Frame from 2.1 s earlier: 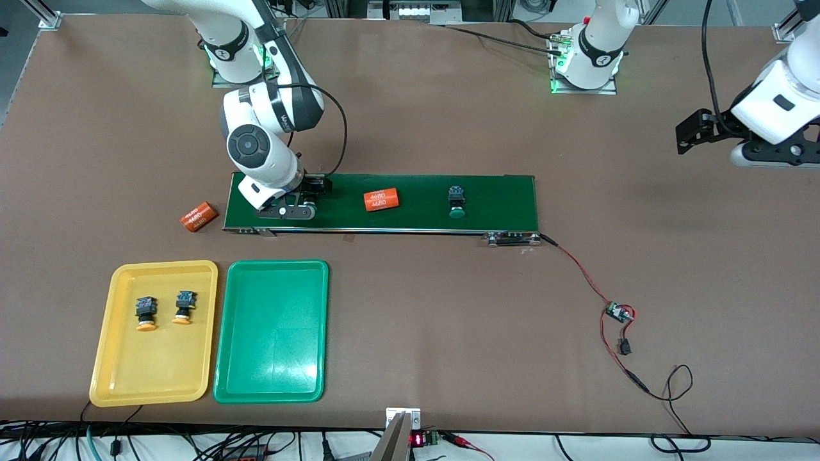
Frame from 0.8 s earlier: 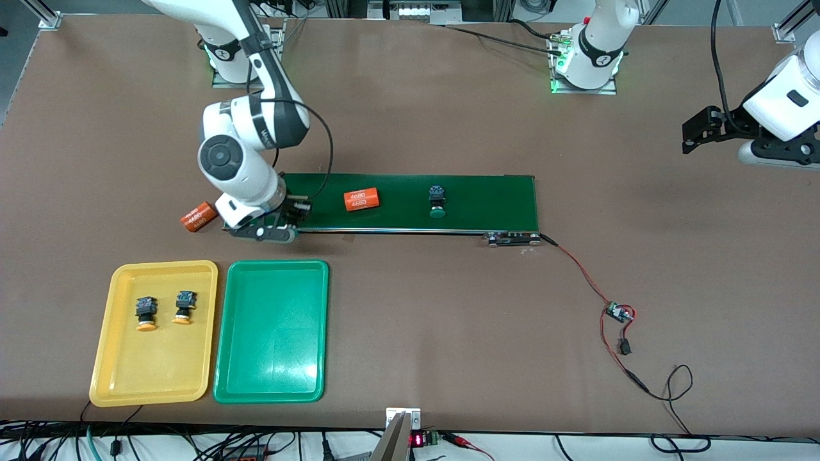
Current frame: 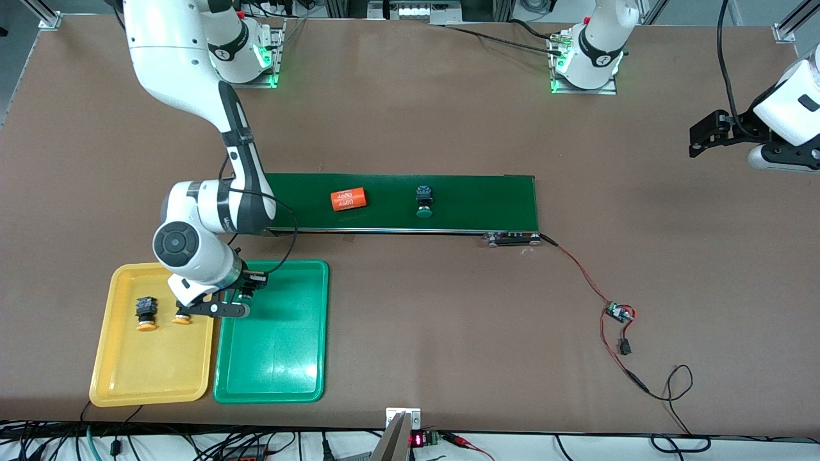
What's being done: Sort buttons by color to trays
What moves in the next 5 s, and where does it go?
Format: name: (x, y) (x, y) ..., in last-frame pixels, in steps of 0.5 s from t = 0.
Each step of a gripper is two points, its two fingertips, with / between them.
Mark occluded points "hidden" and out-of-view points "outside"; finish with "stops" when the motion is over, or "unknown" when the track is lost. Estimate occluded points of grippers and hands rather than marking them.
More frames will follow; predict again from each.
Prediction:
green push button: (238, 293) (244, 302) (252, 306) stops
green push button: (424, 201) (416, 201) (408, 201) (400, 201) (393, 201) (385, 201) (377, 201) (370, 201) (363, 201) (357, 203) (311, 238)
orange cylinder: (347, 199) (339, 199) (332, 199) (324, 199) hidden (309, 199) (302, 199) (295, 199) (287, 199) (280, 199) (272, 199)
robot's right gripper: (240, 285)/(256, 286) (244, 300)/(259, 301) (239, 301)/(271, 303) (267, 265)/(304, 269) (318, 213)/(355, 216) (341, 192)/(377, 195) (348, 188)/(384, 190) (347, 195)/(381, 196) (348, 199)/(375, 201) (352, 202)/(368, 203) (313, 243)/(330, 245)

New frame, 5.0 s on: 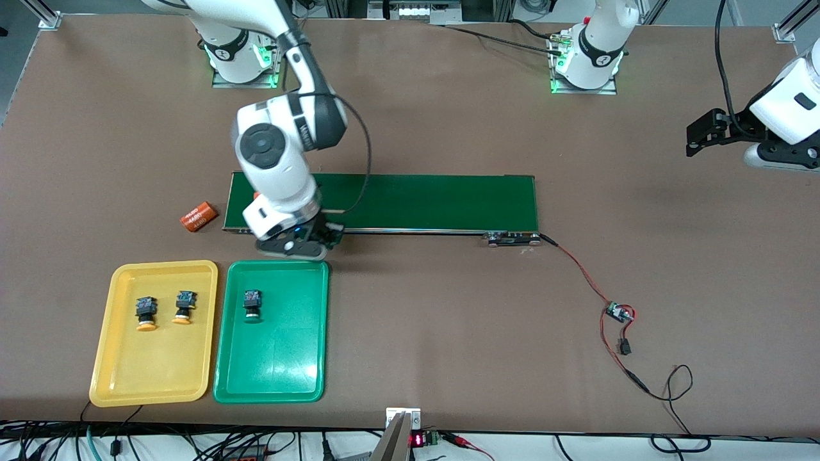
green push button: (311, 238) (271, 277) (279, 292) (285, 297) (290, 301) (296, 306) stops
orange cylinder: (272, 199) (266, 200) hidden hidden hidden hidden hidden (209, 199) (219, 178) stops
orange cylinder: (199, 216) (199, 216) (199, 216) (199, 216) (199, 216) (199, 216) (191, 212) (184, 207) (167, 194) (153, 180) (140, 168)
robot's right gripper: (313, 243)/(330, 245) (269, 281)/(287, 282) (275, 295)/(292, 296) (278, 306)/(295, 307) (284, 307)/(305, 307) (266, 307)/(304, 308) (206, 295)/(248, 301) (48, 231)/(86, 244) (9, 176)/(60, 180) (20, 158)/(71, 161) (21, 147)/(72, 149)

